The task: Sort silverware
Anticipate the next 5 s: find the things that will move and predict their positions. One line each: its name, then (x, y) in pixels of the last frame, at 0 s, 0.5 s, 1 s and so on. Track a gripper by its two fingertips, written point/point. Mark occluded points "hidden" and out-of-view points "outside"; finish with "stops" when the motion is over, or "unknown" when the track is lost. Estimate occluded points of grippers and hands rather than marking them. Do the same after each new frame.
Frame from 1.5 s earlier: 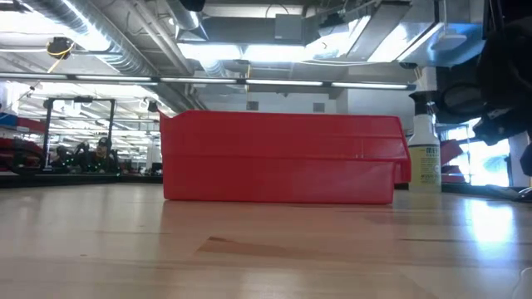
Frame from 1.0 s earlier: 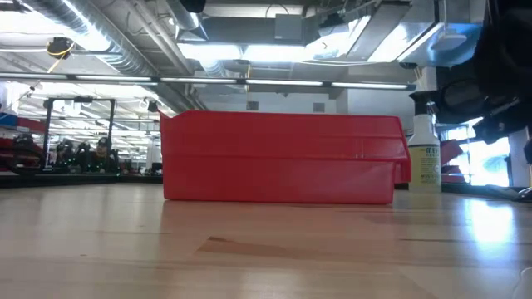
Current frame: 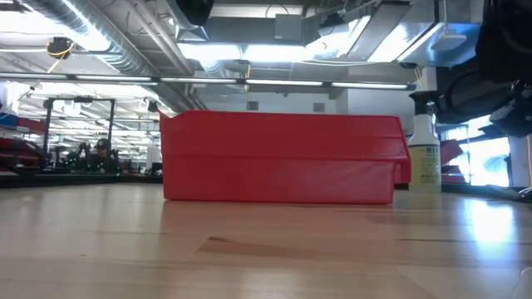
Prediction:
silver fork: (524, 196) (517, 196) (510, 195) (494, 199) (494, 199) (494, 199) (488, 179) (475, 130) (461, 80) (439, 61) (413, 64)
left gripper: outside outside outside outside (232, 1)/(224, 0) (247, 2)/(236, 0) (248, 6)/(236, 0) (250, 16)/(234, 0) (252, 25)/(233, 0) (267, 34)/(251, 0) (291, 41)/(281, 1)
right gripper: outside outside outside (497, 166)/(505, 164) (485, 141)/(495, 139) (480, 174)/(502, 174) (480, 179)/(512, 179) (468, 132)/(489, 132) (456, 85)/(465, 84) (435, 69)/(440, 68) (410, 72)/(415, 71)

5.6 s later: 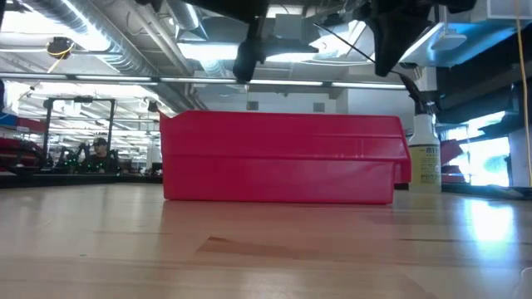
silver fork: (381, 67) (380, 67) (379, 67) (379, 66) (379, 66) (377, 72) (347, 79) (307, 91) (296, 115) (297, 120) (294, 142)
left gripper: (319, 51)/(318, 2) (325, 52)/(327, 9) (330, 53)/(336, 16) (334, 51)/(339, 27) (336, 47)/(338, 41) (334, 53)/(336, 48) (316, 57)/(319, 52) (291, 64)/(294, 59) (279, 87)/(283, 81) (276, 93)/(280, 88) (274, 113)/(279, 109)
right gripper: (379, 76)/(385, 76) (378, 76)/(383, 76) (376, 76)/(382, 76) (376, 76)/(382, 76) (377, 76)/(382, 76) (361, 39)/(368, 35) outside outside (414, 36)/(430, 37) stops

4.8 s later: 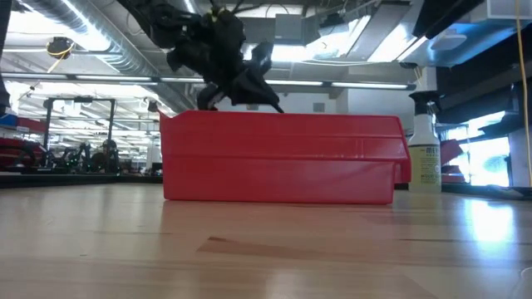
silver fork: (297, 131) (291, 158) hidden hidden hidden hidden hidden hidden hidden hidden hidden
left gripper: (275, 105)/(279, 100) (273, 125)/(278, 122) (269, 131)/(282, 126) (263, 135)/(285, 130) (256, 133)/(280, 129) (270, 114)/(283, 114) (273, 58)/(302, 23) (274, 18)/(280, 15) (274, 41)/(284, 37) stops
right gripper: (415, 36)/(430, 37) (420, 38)/(433, 41) (420, 38)/(433, 41) (420, 38)/(433, 41) (422, 38)/(435, 42) (436, 50)/(450, 53) (497, 101)/(509, 100) (486, 126)/(507, 119) (498, 139)/(515, 133) (529, 137)/(530, 133) outside

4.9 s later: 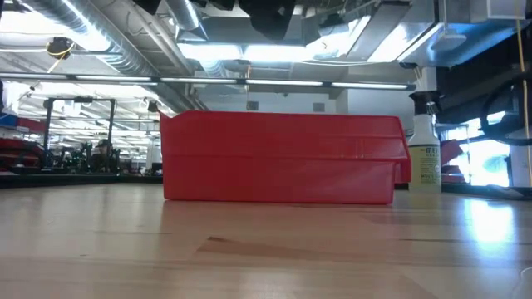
iridescent fork: hidden hidden hidden (517, 195) (503, 195) (495, 197) (494, 199) (494, 199) (494, 197) (492, 128) (475, 27)
iridescent blue-handled utensil: hidden hidden hidden (472, 197) (453, 196) (443, 195) stops
silver spoon: (503, 192) (502, 192) (501, 193) (500, 194) (495, 194) stops
left gripper: (274, 41)/(283, 37) (273, 41)/(283, 37) (273, 41)/(283, 38) (273, 42)/(282, 38) (272, 42)/(281, 38) (271, 39)/(279, 37) (269, 32)/(277, 32) (268, 25)/(275, 27) (265, 27)/(273, 29) (263, 33)/(271, 34) (264, 34)/(272, 33)
right gripper: outside outside outside outside outside outside outside outside (510, 210)/(521, 209) (514, 136)/(523, 135) (497, 31)/(505, 29)

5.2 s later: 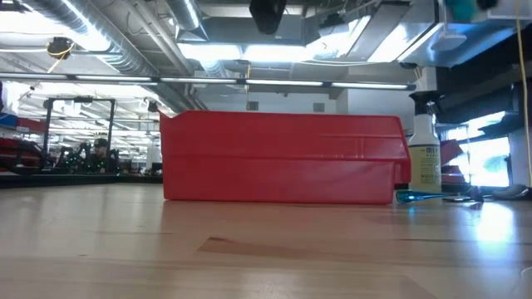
iridescent fork: (465, 3) hidden hidden hidden hidden hidden hidden hidden (313, 33) hidden hidden
left gripper: (266, 33)/(274, 32) (299, 4)/(306, 0) (299, 2)/(306, 0) outside outside outside outside outside (297, 65)/(301, 62) (273, 101)/(281, 99) (250, 137)/(260, 137)

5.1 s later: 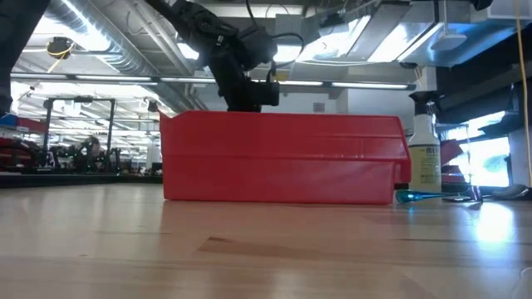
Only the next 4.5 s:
iridescent blue-handled utensil: (441, 195) (441, 195) (441, 195) (441, 195) (441, 195) (441, 195) (441, 195) (442, 191) (446, 169) (451, 146)
left gripper: (245, 145)/(256, 145) (267, 118)/(278, 114) (289, 91)/(300, 83) (309, 78)/(320, 65) (310, 77)/(321, 64) (309, 78)/(319, 66) (305, 81)/(317, 70) (303, 83)/(315, 73) (305, 80)/(317, 70) (308, 78)/(320, 67)
right gripper: (477, 10)/(485, 7) (458, 53)/(467, 50) (439, 95)/(448, 92) (435, 136)/(448, 136) (455, 176)/(484, 180) (468, 198)/(486, 197) (466, 201)/(479, 200) (465, 197)/(474, 196) (470, 167)/(478, 165) (474, 136)/(481, 135)

